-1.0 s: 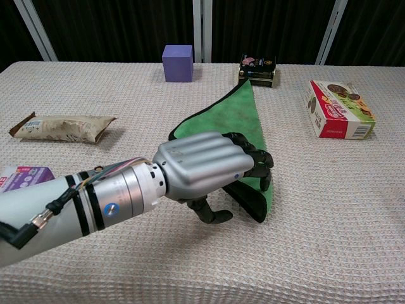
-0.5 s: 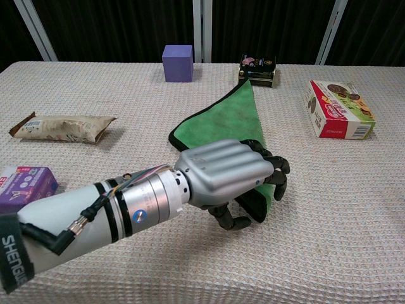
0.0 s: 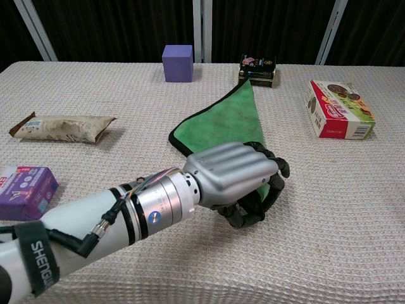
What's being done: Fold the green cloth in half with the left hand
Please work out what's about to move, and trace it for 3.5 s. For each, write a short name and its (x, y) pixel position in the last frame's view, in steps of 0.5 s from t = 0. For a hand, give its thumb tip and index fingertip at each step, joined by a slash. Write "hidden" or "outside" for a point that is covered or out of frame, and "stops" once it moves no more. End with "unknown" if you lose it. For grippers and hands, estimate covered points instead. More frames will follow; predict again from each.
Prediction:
green cloth with black trim: (232, 144) (232, 152) (230, 158) (238, 148) (245, 136) (241, 135) (236, 141) (235, 143)
five-fingered robot hand: (261, 217)/(263, 211) (255, 213)/(264, 204) (244, 177)/(269, 163) (269, 124)/(287, 117) (286, 98)/(298, 93) (283, 94)/(291, 91) (267, 92)/(274, 85) (249, 80)/(260, 61)

